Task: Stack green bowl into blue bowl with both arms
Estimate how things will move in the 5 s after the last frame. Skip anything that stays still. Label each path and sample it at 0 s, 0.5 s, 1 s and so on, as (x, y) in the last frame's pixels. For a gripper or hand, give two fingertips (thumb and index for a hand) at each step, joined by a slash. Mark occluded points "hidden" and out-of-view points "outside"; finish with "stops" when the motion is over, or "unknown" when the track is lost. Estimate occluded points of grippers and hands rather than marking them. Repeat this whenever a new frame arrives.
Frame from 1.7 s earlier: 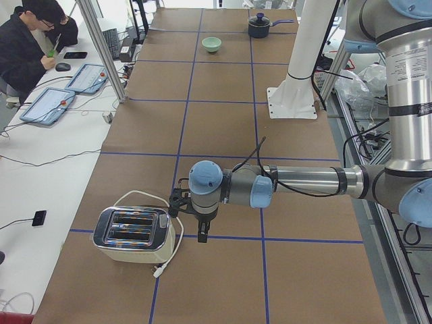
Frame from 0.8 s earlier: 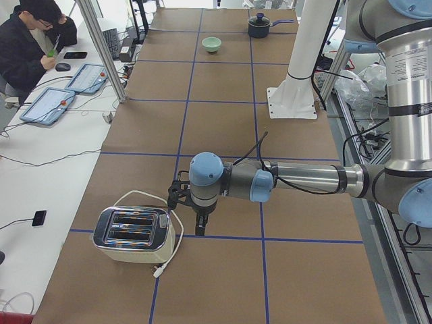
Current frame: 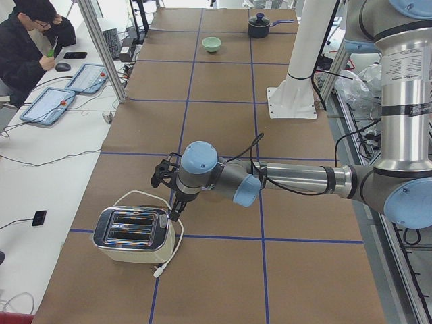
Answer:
blue bowl: hidden (202, 180) (202, 180) (202, 179) (202, 176) (201, 173) (201, 167) (197, 121) (202, 111) (208, 101) (211, 94)
robot's left gripper: (175, 216)/(186, 194) (171, 207)/(182, 186) (187, 198)/(193, 179) (195, 194)/(200, 178) (199, 194)/(202, 182) (199, 187)/(200, 186) (198, 162)/(198, 162) (198, 123)/(198, 122) (208, 102)/(208, 101) stops

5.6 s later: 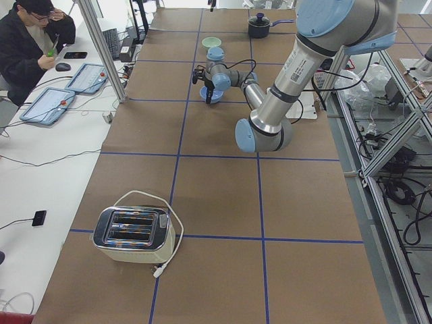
green bowl: (211, 45) (211, 45) (211, 45) (211, 45) (211, 45) (211, 45) (211, 45) (209, 45) (206, 45) (203, 47) (205, 64)
hand on the right: (54, 16)/(52, 11) (55, 16)/(53, 11) (57, 15)/(54, 10) (58, 12)/(57, 8) stops
robot's left gripper: (207, 103)/(209, 95) (196, 101)/(199, 89) (174, 135)/(183, 122) (172, 205)/(180, 185) (187, 239)/(192, 213) (188, 241)/(194, 215) (188, 240)/(193, 214) (188, 240)/(193, 214) (189, 240)/(194, 214) (190, 236)/(192, 209) (191, 235)/(192, 209)
robot's right gripper: (211, 13)/(209, 7) (210, 18)/(208, 13) (211, 29)/(211, 24) (213, 32)/(213, 26) (211, 38)/(210, 31) (211, 41)/(210, 36) (212, 41)/(212, 38) (212, 41)/(212, 40) (210, 41)/(210, 40) (203, 42)/(203, 42) (203, 58)/(203, 58)

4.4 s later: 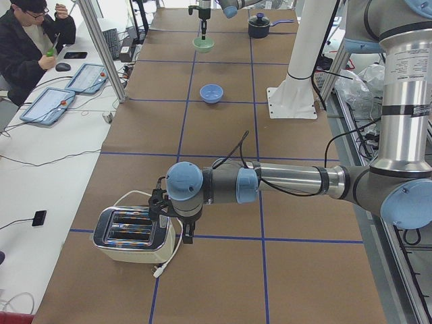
green bowl: (203, 45) (205, 62) (207, 79) (209, 85) (210, 89) stops
robot's left gripper: (190, 236)/(193, 210) (191, 235)/(192, 209) (191, 235)/(192, 209) (191, 234)/(192, 208) (191, 234)/(192, 208) (191, 234)/(192, 208) (191, 235)/(192, 208) (190, 231)/(190, 204) (192, 235)/(191, 209) (200, 242)/(199, 217) (205, 245)/(203, 220)
robot's right gripper: (204, 41)/(204, 41) (202, 55)/(202, 55) (211, 76)/(211, 75) (214, 83)/(214, 83) (215, 86)/(216, 85) (215, 86)/(216, 86) (206, 81)/(210, 75) (191, 55)/(193, 48) (196, 27)/(196, 20) (214, 10)/(214, 4) (224, 5)/outside

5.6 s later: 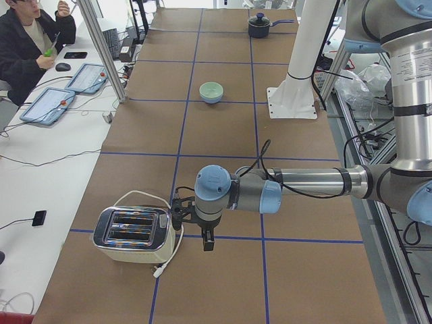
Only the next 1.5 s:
hand on the left: (51, 57)/(54, 59) (50, 51)/(54, 53) (49, 45)/(53, 47) (49, 41)/(53, 43)

